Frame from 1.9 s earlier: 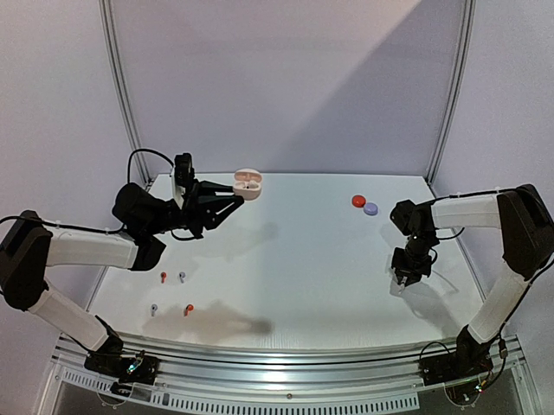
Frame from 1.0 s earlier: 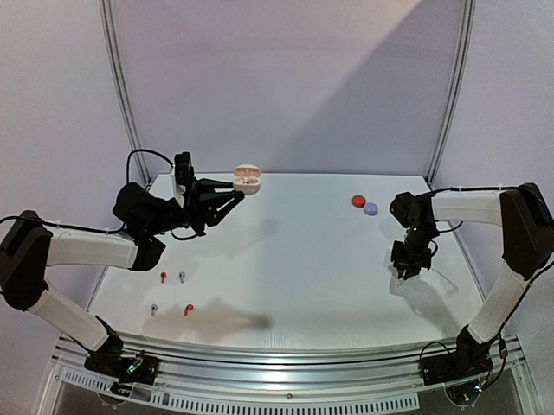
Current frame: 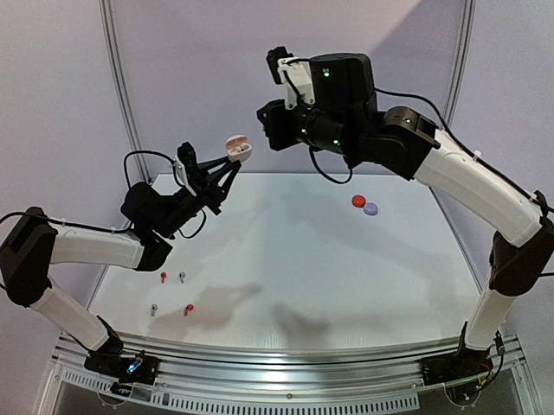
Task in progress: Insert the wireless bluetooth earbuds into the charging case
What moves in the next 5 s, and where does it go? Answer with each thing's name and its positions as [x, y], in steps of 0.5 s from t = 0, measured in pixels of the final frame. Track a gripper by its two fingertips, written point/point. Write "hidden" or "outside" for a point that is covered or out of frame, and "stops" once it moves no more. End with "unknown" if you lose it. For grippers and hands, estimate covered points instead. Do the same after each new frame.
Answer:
robot's right gripper: [259, 115]/[263, 113] [224, 114]/[228, 112] [224, 121]/[228, 119] [223, 129]/[227, 127] [225, 132]/[228, 130] [223, 134]/[227, 132] [224, 137]/[228, 135] [225, 138]/[228, 135] [224, 139]/[228, 136] [223, 141]/[228, 138] [221, 146]/[228, 141]

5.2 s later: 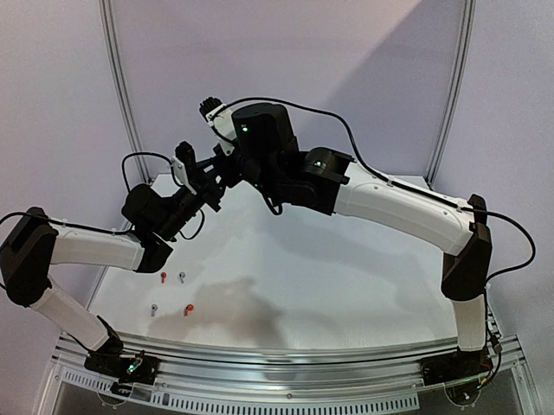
robot's right gripper: [221, 146]/[229, 141] [221, 147]/[231, 139] [220, 148]/[235, 138] [220, 150]/[236, 138] [220, 148]/[238, 136] [218, 146]/[238, 132] [217, 145]/[239, 129] [216, 145]/[244, 126] [215, 147]/[248, 124] [213, 148]/[252, 121] [211, 146]/[250, 119]

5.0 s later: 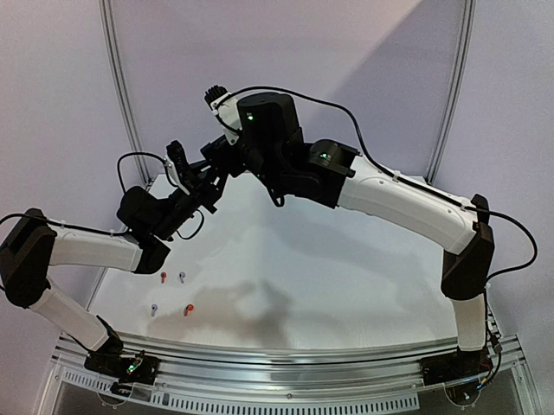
robot's left gripper: [225, 155]/[230, 159] [225, 156]/[230, 159] [226, 156]/[230, 160] [229, 159]/[233, 163] [233, 163]/[237, 168] stops
robot's right gripper: [211, 145]/[250, 119] [210, 138]/[251, 113] [218, 103]/[261, 84] [230, 115]/[255, 103] [226, 146]/[245, 133] [221, 153]/[238, 141] [225, 151]/[236, 142] [222, 149]/[236, 139] [224, 150]/[234, 142] [226, 149]/[235, 143] [222, 145]/[232, 138]

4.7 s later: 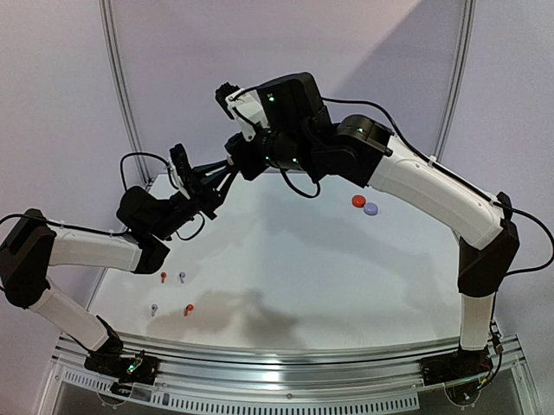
pale pink charging case: [238, 156] [242, 164] [247, 191] [247, 203] [246, 203] [245, 201] [246, 203] [246, 205] [245, 205] [243, 189] [237, 173]
robot's left gripper: [232, 161]/[235, 166] [233, 168]/[237, 173] [233, 188]/[236, 195] [235, 200]/[237, 205] [234, 200]/[237, 206] [233, 198]/[235, 204] [234, 201]/[237, 207] [235, 202]/[237, 208] [234, 201]/[237, 207] [234, 193]/[237, 200] [237, 169]/[239, 171]
robot's right gripper: [226, 149]/[235, 143] [219, 136]/[230, 129] [240, 109]/[255, 103] [224, 175]/[236, 167] [236, 197]/[248, 190] [251, 201]/[264, 194] [243, 180]/[257, 172] [236, 194]/[252, 186] [245, 206]/[260, 199] [254, 195]/[279, 184] [274, 156]/[305, 145]

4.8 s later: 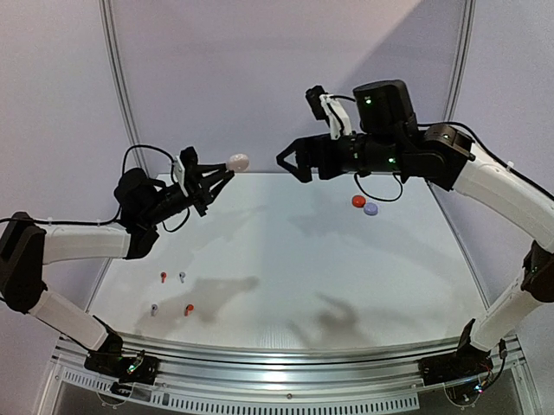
pale pink charging case: [238, 163] [235, 184] [232, 206] [230, 214] [227, 221] stops
purple charging case: [370, 208] [370, 208] [370, 208] [370, 208] [370, 208] [370, 208] [370, 208] [370, 208] [371, 210] [353, 193] [296, 146]
robot's left gripper: [229, 168]/[233, 174] [229, 162]/[230, 161] [227, 210]/[229, 205] [223, 222]/[225, 217] [218, 228]/[227, 204] [205, 231]/[221, 208] [201, 197]/[219, 176] [204, 194]/[220, 173] [205, 192]/[221, 170] [208, 170]/[222, 154] [244, 123]/[247, 120]
robot's right gripper: [275, 162]/[307, 154] [290, 163]/[323, 157] [315, 175]/[348, 176] [312, 180]/[346, 183] [318, 178]/[353, 180] [366, 181]/[396, 187] [361, 208]/[386, 208] [361, 211]/[380, 211] [363, 208]/[376, 208] [368, 213]/[382, 211] [281, 151]/[299, 141]

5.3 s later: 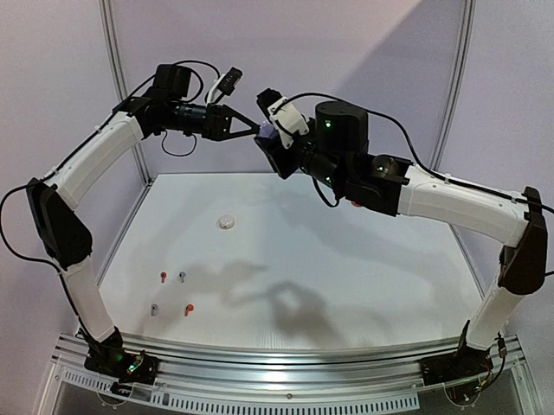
purple charging case: [267, 132] [261, 136] [255, 139] [255, 141] [255, 144] [256, 148] [252, 152] [251, 149] [251, 148] [249, 160] [245, 189]
robot's left gripper: [257, 129]/[257, 129] [258, 130]/[258, 130] [257, 134]/[257, 135] [257, 136]/[256, 137] [256, 140]/[256, 140] [254, 141]/[252, 143] [248, 143]/[246, 146] [249, 141]/[247, 143] [249, 139]/[247, 141] [248, 144]/[244, 150] [242, 174]/[235, 192]
robot's right gripper: [259, 139]/[277, 125] [248, 149]/[265, 133] [250, 150]/[266, 133] [250, 149]/[266, 132] [248, 154]/[267, 133] [253, 163]/[279, 137] [262, 162]/[274, 150] [253, 159]/[259, 155] [252, 158]/[257, 154] [255, 157]/[258, 155] [248, 190]/[251, 184]

